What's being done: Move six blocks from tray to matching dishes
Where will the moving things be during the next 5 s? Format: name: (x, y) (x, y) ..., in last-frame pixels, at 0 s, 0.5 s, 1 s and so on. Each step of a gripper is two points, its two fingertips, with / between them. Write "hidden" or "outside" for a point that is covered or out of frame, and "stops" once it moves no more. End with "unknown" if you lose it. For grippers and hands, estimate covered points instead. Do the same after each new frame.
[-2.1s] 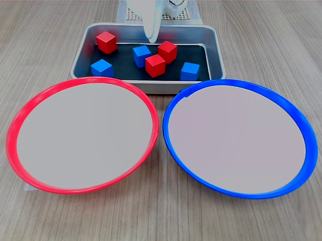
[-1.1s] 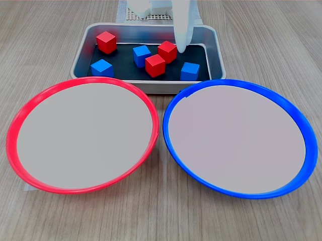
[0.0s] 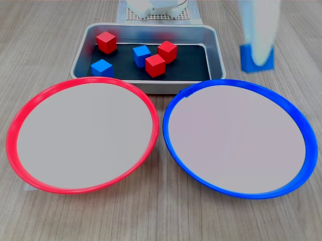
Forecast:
blue cube: (257, 58) (234, 163) (225, 161) stops
red cube: (168, 52) (168, 52) (168, 52) (168, 51) (161, 51) (143, 50) (125, 70) (105, 120) (90, 160) stops
red cube: (155, 66) (155, 66) (155, 66) (155, 66) (155, 66) (155, 66) (155, 66) (155, 66) (155, 66) (155, 66) (144, 56)
white robot gripper: (260, 65)/(253, 51) (220, 91)/(206, 73) (162, 42)/(154, 33) (173, 51)/(154, 36) (167, 53)/(152, 41) (146, 52)/(142, 42) (139, 52)/(140, 43) (151, 56)/(148, 43) (163, 62)/(155, 46) (163, 74)/(151, 56) (143, 62)/(141, 50)

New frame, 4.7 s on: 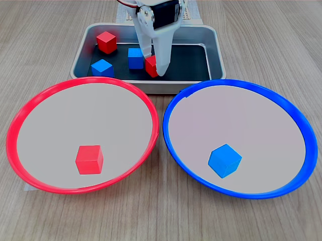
blue cube: (225, 161) (225, 161) (225, 161) (225, 161) (225, 161) (225, 161) (228, 162) (233, 165) stops
blue cube: (136, 58) (136, 58) (136, 58) (136, 58) (146, 52) (172, 64) (225, 120) (231, 134) stops
red cube: (155, 66) (136, 49) (98, 139) stops
white robot gripper: (161, 75)/(148, 58) (131, 53)/(136, 45) (80, 108)/(90, 89) (127, 50)/(128, 41) (141, 54)/(143, 43) (169, 72)/(170, 60) (181, 90)/(180, 78) (107, 53)/(115, 44) (84, 73)/(99, 58) (95, 71)/(108, 54) (99, 80)/(108, 62)

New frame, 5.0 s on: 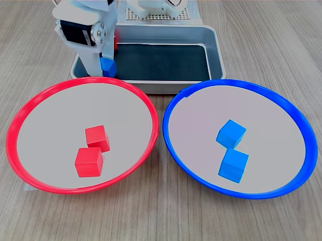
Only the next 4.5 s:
blue cube: (233, 165) (233, 165) (240, 162) (245, 159) stops
blue cube: (106, 68) (177, 55) (196, 98) (211, 133) stops
red cube: (89, 162) (89, 162) (89, 162) (89, 162) (89, 162) (88, 161) (87, 160) (85, 159) (82, 157) (78, 155)
red cube: (98, 139) (98, 139) (98, 139) (98, 139) (97, 139) (94, 138) (92, 137) (89, 136) (86, 135) (82, 134)
red cube: (107, 43) (107, 43) (107, 43) (107, 43) (107, 50) (110, 87) (113, 124) (114, 154) (109, 153) (103, 152)
white robot gripper: (99, 80)/(108, 62) (173, 68)/(175, 54) (134, 43)/(136, 34) (104, 26)/(103, 20) (107, 48)/(96, 36) (111, 76)/(103, 60) (115, 103)/(110, 83) (120, 119)/(118, 97) (131, 86)/(132, 75) (143, 52)/(145, 52)

